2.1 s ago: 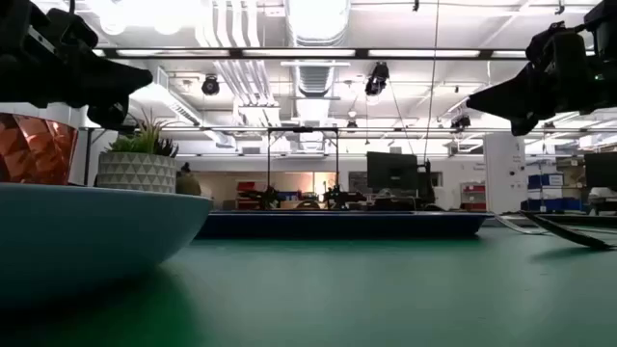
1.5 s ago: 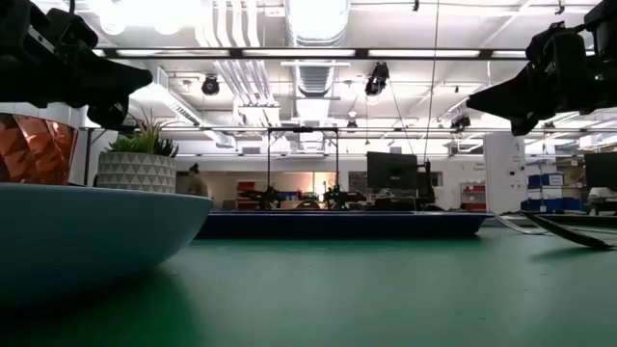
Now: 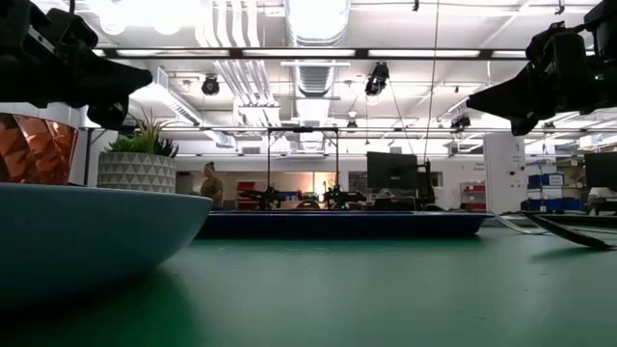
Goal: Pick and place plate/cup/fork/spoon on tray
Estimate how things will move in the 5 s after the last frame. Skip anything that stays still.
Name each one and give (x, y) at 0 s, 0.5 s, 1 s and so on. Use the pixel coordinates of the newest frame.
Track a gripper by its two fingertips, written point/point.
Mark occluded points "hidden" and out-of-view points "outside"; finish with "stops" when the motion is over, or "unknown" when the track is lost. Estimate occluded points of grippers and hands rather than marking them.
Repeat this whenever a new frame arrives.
robot's left gripper: (149, 86)/(149, 86) (155, 68)/(155, 68) outside (155, 27)/(155, 27) outside outside outside (163, 92)/(163, 92) (141, 156)/(141, 156) (125, 171)/(104, 173) (121, 198)/(85, 203)
robot's right gripper: (465, 124)/(464, 125) (465, 124)/(464, 125) (465, 123)/(464, 126) (468, 81)/(467, 84) (483, 40)/(482, 43) (484, 39)/(483, 42) (484, 39)/(483, 42) (482, 43)/(481, 46) stops

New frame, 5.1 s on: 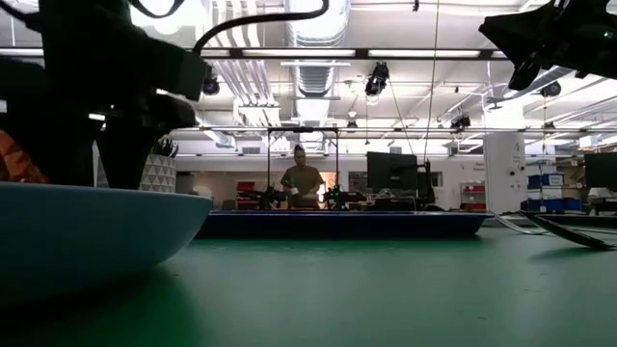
light blue plate: (85, 239) (85, 239) (97, 223) (185, 178) (292, 144) (319, 131) (299, 154) (279, 177) (263, 197) (261, 205) (259, 209)
robot's left gripper: (119, 206)/(83, 213) (114, 220)/(90, 225) (111, 210)/(108, 210) (204, 140)/(204, 140) (274, 85)/(274, 85) (260, 116)/(260, 116) (232, 156)/(232, 156) (222, 168)/(222, 168) (219, 179)/(219, 179) (217, 178)/(220, 179) (267, 155)/(271, 154)

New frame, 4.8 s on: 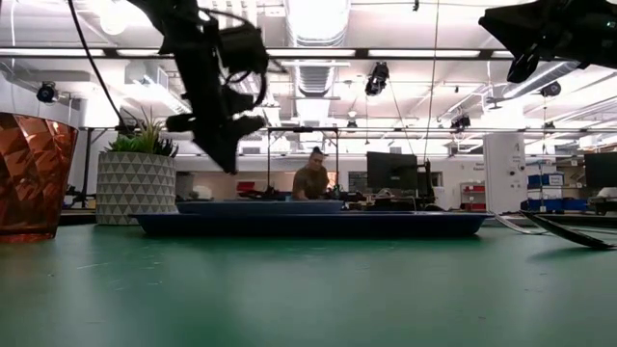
robot's left gripper: (230, 170)/(234, 171) (285, 179)/(289, 178) (274, 217)/(278, 218) (271, 203)/(274, 204) (276, 192)/(279, 193) (283, 179)/(287, 179) (300, 104)/(304, 99) (158, 99)/(163, 97) (105, 106)/(110, 105) (24, 82)/(28, 82) (23, 81)/(29, 80)
robot's right gripper: (480, 40)/(479, 43) (480, 41)/(478, 44) (479, 42)/(478, 45) (479, 43)/(477, 46) (479, 44)/(477, 47) (479, 44)/(477, 47) (478, 47)/(476, 50) (477, 48)/(475, 51) (476, 51)/(474, 54) (474, 56)/(473, 59) (474, 57)/(473, 60)

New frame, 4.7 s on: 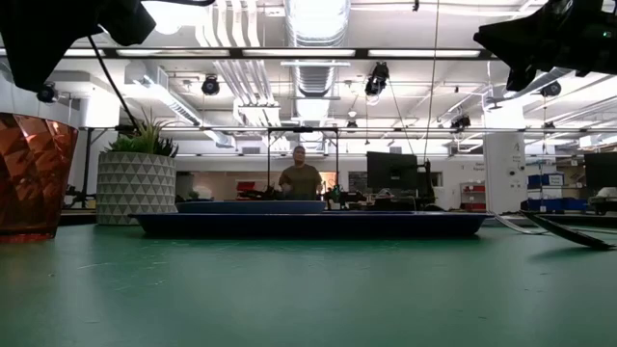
orange faceted cup: (31, 176) (30, 177) (29, 177) (29, 177) (29, 177) (19, 177) (94, 154) (228, 116) (326, 110) (347, 137) (352, 171)
robot's left gripper: (21, 85)/(25, 85) (20, 85)/(28, 84) (12, 117)/(22, 115) (2, 109)/(12, 106) outside outside (33, 102)/(33, 102) (226, 60)/(226, 60) (329, 69)/(329, 69) (382, 106)/(382, 106) (354, 146)/(354, 146)
robot's right gripper: (474, 57)/(473, 60) (474, 57)/(473, 60) (474, 57)/(473, 60) (474, 57)/(473, 60) (474, 58)/(472, 61) (474, 58)/(472, 61) (474, 58)/(473, 61) (475, 55)/(473, 58) (491, 53)/(490, 56) (506, 41)/(504, 44) (507, 40)/(505, 43)

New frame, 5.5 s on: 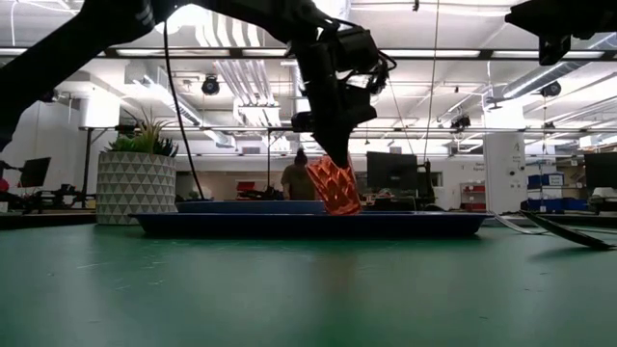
robot's left gripper: (340, 163)/(340, 163) (340, 161)/(343, 162) (346, 158)/(349, 158) (370, 122)/(373, 122) (388, 149)/(391, 149) (359, 166)/(362, 167) (372, 135)/(375, 136) (375, 39)/(377, 37) (267, 29)/(266, 27) (222, 1)/outside (220, 11)/(219, 8)
robot's right gripper: (507, 39)/(505, 42) (507, 39)/(505, 42) (507, 39)/(505, 42) (507, 39)/(505, 42) (506, 39)/(504, 42) (505, 39)/(503, 42) (505, 41)/(503, 44) (488, 68)/(487, 71) (457, 49)/(455, 53) (434, 34)/(432, 39) (467, 65)/(464, 71)

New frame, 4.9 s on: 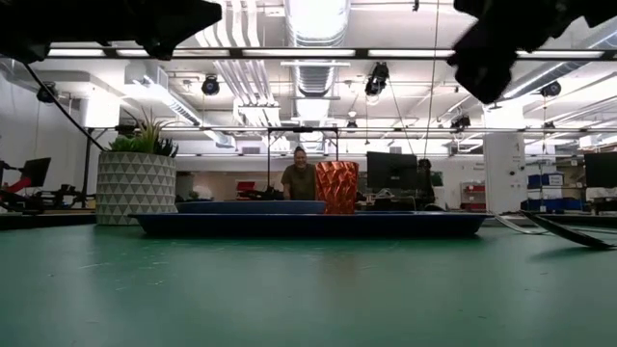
silver fork: (550, 227) (550, 227) (550, 227) (550, 227) (551, 227) (553, 207) (499, 125) (427, 140) (417, 169) (420, 198) (424, 215)
robot's left gripper: (219, 13)/(219, 10) (220, 9)/(219, 7) outside outside (218, 10)/(219, 11) (217, 13)/(219, 14) (218, 16)/(220, 17) (217, 16)/(219, 17) (213, 30)/(215, 32) (212, 31)/(214, 33) (212, 36)/(214, 37)
robot's right gripper: (453, 42)/(450, 48) (578, 181)/(578, 183) (553, 188)/(556, 192) (552, 234)/(557, 236) (556, 263)/(560, 262) (559, 229)/(560, 229) (465, 135)/(465, 136) (391, 136)/(391, 136) (383, 173)/(383, 173) (397, 203)/(397, 203) (400, 221)/(400, 221)

